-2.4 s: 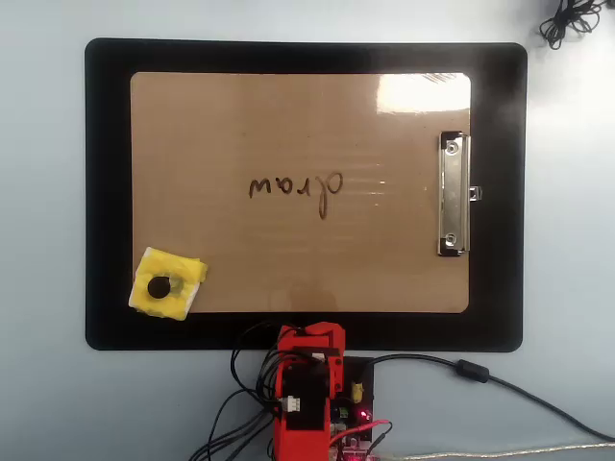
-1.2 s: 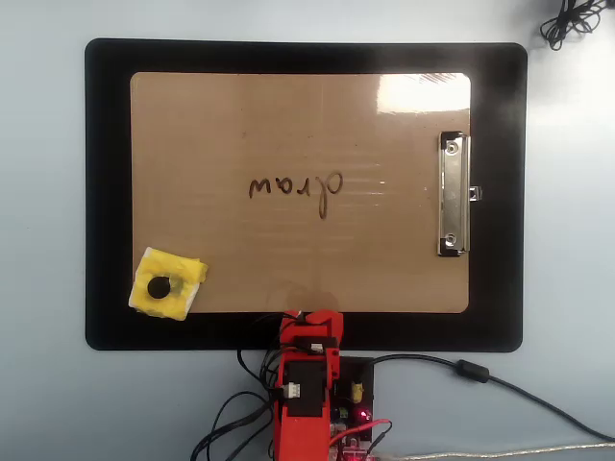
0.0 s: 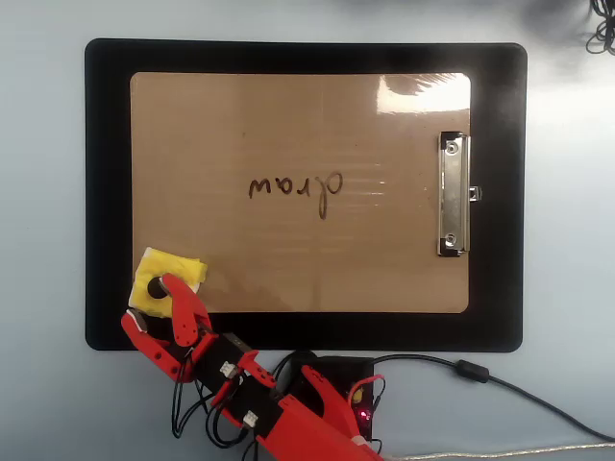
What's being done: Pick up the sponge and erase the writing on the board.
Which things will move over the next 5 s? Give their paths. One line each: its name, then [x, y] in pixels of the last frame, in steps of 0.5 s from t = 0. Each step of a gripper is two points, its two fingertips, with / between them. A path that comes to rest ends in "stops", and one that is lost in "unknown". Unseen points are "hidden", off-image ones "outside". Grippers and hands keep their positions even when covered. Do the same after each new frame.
yellow sponge with black knob: [167, 283] [167, 283] [167, 283] [167, 283] [167, 283] [167, 283] [167, 284] [167, 284] [176, 277] [249, 229] [284, 220]
red robot gripper: [129, 311]/[162, 277] [134, 304]/[166, 270] [139, 297]/[169, 264] [142, 289]/[171, 257] [137, 281]/[167, 250] [142, 284]/[169, 253] [138, 293]/[160, 263] [146, 291]/[163, 267] [155, 283]/[173, 260] [231, 226]/[256, 215] [268, 213]/[293, 208]

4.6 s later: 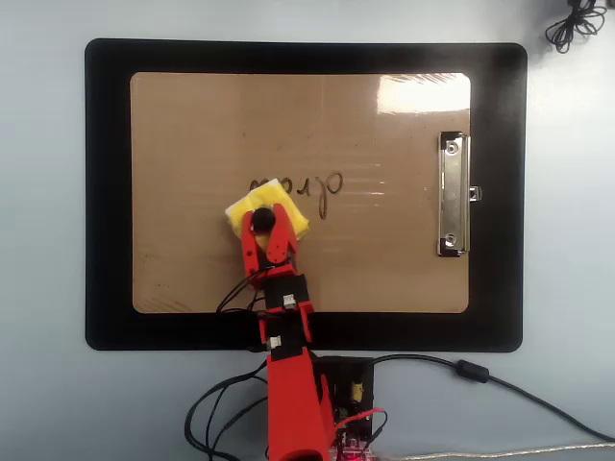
yellow sponge with black knob: [267, 217] [288, 221] [309, 225] [330, 229] [337, 194] [344, 160] [332, 232] [328, 204] [313, 178] [302, 186] [290, 195]
red robot gripper: [250, 212]/[276, 205] [272, 213]/[297, 209] [295, 214]/[318, 213] [317, 215]/[339, 217] [328, 175]/[348, 176] [339, 134]/[357, 136] [328, 210]/[344, 212] [324, 182]/[341, 184] [307, 153]/[324, 154] [294, 162]/[311, 162] [281, 171]/[298, 171]

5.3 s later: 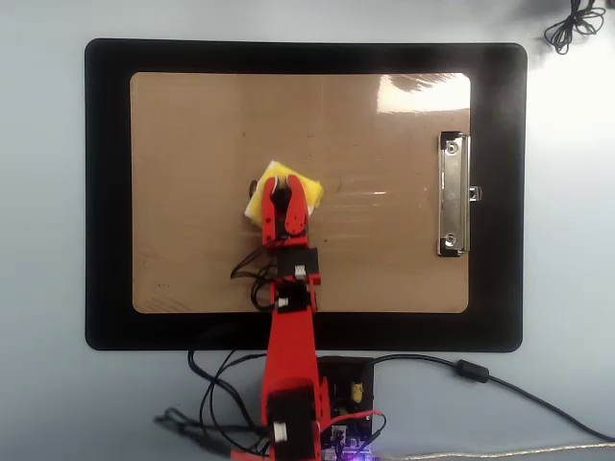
yellow sponge with black knob: [283, 200] [282, 206] [280, 213] [287, 207] [312, 177] [337, 151] [336, 150] [282, 183] [229, 217] [194, 255] [166, 286]
red robot gripper: [274, 177]/[290, 176] [271, 183]/[288, 182] [269, 190]/[286, 188] [276, 184]/[293, 182] [304, 153]/[321, 152] [332, 125]/[349, 126] [331, 125]/[347, 126] [271, 161]/[288, 158] [210, 196]/[228, 189] [170, 239]/[187, 228] [138, 274]/[155, 258]

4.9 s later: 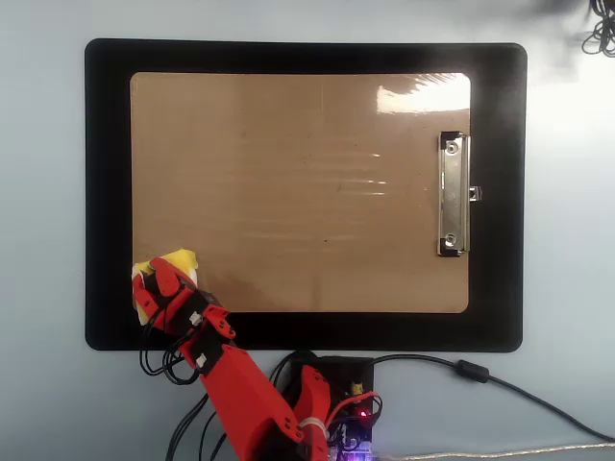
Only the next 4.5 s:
red robot gripper: [138, 274]/[154, 259] [136, 275]/[158, 254] [135, 276]/[167, 248] [192, 291]/[227, 271] [263, 320]/[296, 309] [276, 330]/[307, 320] [279, 334]/[309, 324] [280, 335]/[310, 325] [290, 339]/[317, 333] [304, 343]/[327, 345]

